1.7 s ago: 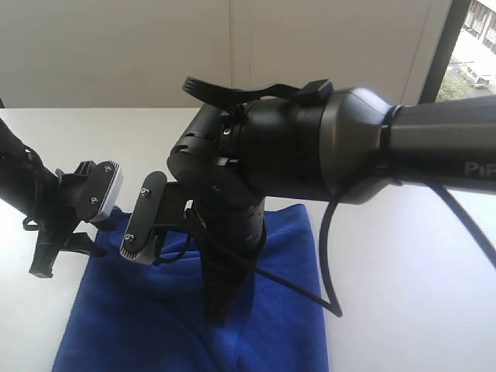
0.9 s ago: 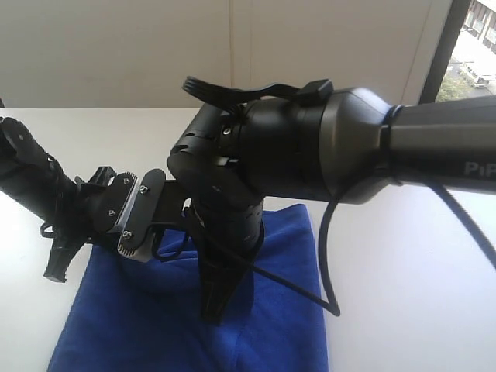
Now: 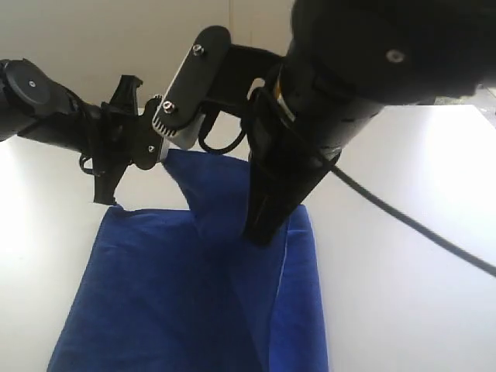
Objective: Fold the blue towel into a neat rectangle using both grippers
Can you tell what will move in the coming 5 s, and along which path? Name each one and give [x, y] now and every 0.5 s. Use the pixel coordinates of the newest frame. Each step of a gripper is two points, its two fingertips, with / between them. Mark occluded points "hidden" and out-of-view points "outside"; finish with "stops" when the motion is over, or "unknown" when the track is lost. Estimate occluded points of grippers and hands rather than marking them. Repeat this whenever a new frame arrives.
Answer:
blue towel: [198, 285] [197, 289] [196, 297] [195, 299] [194, 301] [194, 302] [193, 302] [192, 302] [191, 302] [191, 302] [188, 307]
robot's left gripper: [160, 150]/[159, 154] [160, 135]/[159, 139] [139, 154]/[138, 158] [120, 175]/[119, 178] [111, 192]/[110, 196] [107, 215]/[106, 218] [105, 209]/[104, 213] [102, 170]/[93, 215] [83, 118]/[86, 162] [84, 121]/[86, 123] [107, 283]/[109, 285]
robot's right gripper: [273, 169]/[274, 168] [211, 214]/[212, 213] [127, 273]/[128, 272] [90, 309]/[91, 308] [70, 343]/[70, 342] [52, 359]/[53, 358] outside/[39, 370] outside/[44, 363] [139, 260]/[171, 212] [292, 279]/[294, 277] [306, 365]/[306, 364]

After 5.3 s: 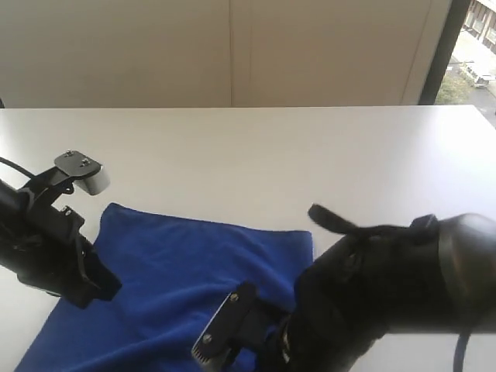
blue towel: [184, 312] [182, 319] [197, 309] [265, 275] [301, 263] stops
robot's left gripper: [111, 289]/[113, 290] [91, 269]/[93, 270] [39, 267]/[41, 269] [35, 301]/[38, 303] [58, 273]/[60, 274] [183, 259]/[203, 251] [193, 295]/[212, 289] [198, 300]/[216, 295] [198, 304]/[216, 298] [195, 313]/[212, 309] [197, 313]/[207, 311]
robot's right gripper: outside [190, 260]/[191, 259] [197, 248]/[197, 248] [330, 211]/[330, 211] [374, 213]/[374, 213] [357, 179]/[357, 178] [304, 217]/[304, 217] [314, 220]/[314, 220] stops

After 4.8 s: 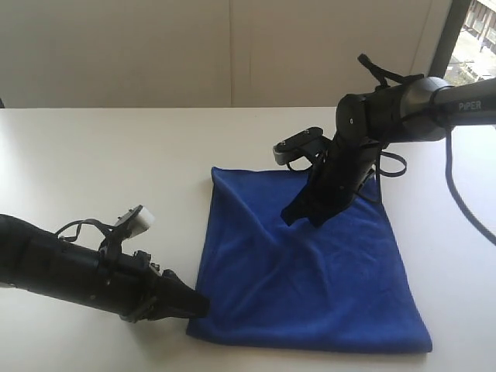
blue towel: [302, 264] [302, 264] [302, 265] [301, 266] [292, 273] [283, 280] [278, 282] stops
robot's left gripper: [195, 314]/[210, 310] [195, 313]/[204, 311] [197, 316]/[199, 315] [192, 331]/[193, 330] [173, 344]/[176, 344] [164, 355]/[166, 354] [161, 361]/[163, 361] [143, 368]/[146, 368] [138, 370]/[160, 367] [135, 314]/[164, 313] [199, 178]/[201, 178]
robot's right gripper: [312, 223]/[312, 223] [311, 222]/[311, 222] [311, 222]/[311, 221] [311, 221]/[311, 221] [311, 221]/[311, 221] [312, 220]/[312, 220] [334, 213]/[334, 213] [335, 216]/[335, 216] [335, 212]/[335, 212] [345, 182]/[345, 182] [367, 205]/[367, 205]

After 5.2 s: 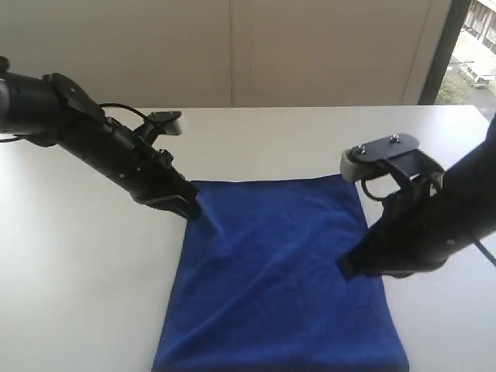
robot's left gripper: [197, 214]/[199, 215] [200, 217]/[202, 217] [189, 218]/[191, 218] [185, 198]/[187, 199] [196, 288]/[198, 288] [186, 294]/[189, 295] [188, 255]/[190, 256] [171, 287]/[172, 289] [149, 340]/[149, 345] [163, 329]/outside [168, 348]/outside
robot's right gripper: [363, 270]/[363, 270] [347, 354]/[347, 354] [360, 359]/[360, 359] [344, 304]/[344, 304] [336, 187]/[336, 187] [326, 189]/[327, 189] [324, 154]/[324, 154] [353, 188]/[354, 188] [392, 303]/[392, 303] outside/[391, 334] outside/[383, 325]

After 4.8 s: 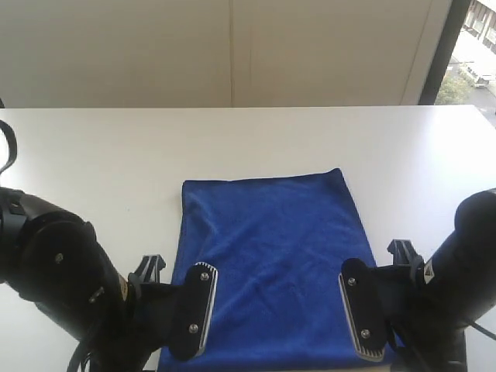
blue towel: [275, 277] [275, 277] [275, 277] [275, 277] [274, 296] [265, 265] [261, 254] [271, 247] [271, 238] [265, 231] [266, 232]
robot's left gripper: [169, 340]/outside [173, 345]/outside [172, 347]/outside [171, 356]/outside outside [143, 294]/[142, 300] [154, 229]/[155, 234] [181, 210]/[182, 214] [181, 199]/[182, 203] [175, 180]/[176, 184] [185, 200]/[187, 203]
robot's right gripper: outside/[385, 326] outside/[382, 324] outside/[384, 336] outside/[387, 354] outside [371, 273]/[371, 271] [357, 229]/[357, 228] [354, 207]/[354, 206] [346, 192]/[347, 191] [337, 193]/[337, 192] [339, 205]/[340, 205]

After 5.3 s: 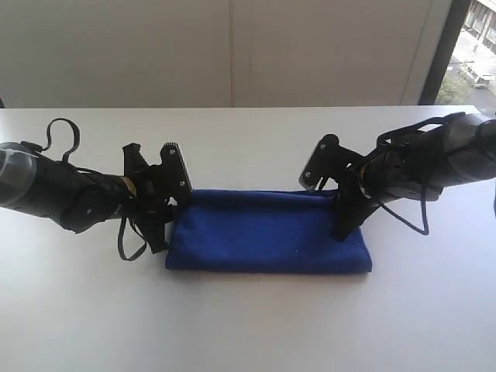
robot's left gripper: [174, 186]/[186, 214] [171, 166]/[184, 196] [157, 146]/[159, 148] [26, 167]/[30, 168] outside outside outside outside outside outside outside
robot's right gripper: [332, 214]/[346, 188] [333, 184]/[348, 159] [363, 124]/[366, 122] [415, 144]/[415, 144] outside outside stops

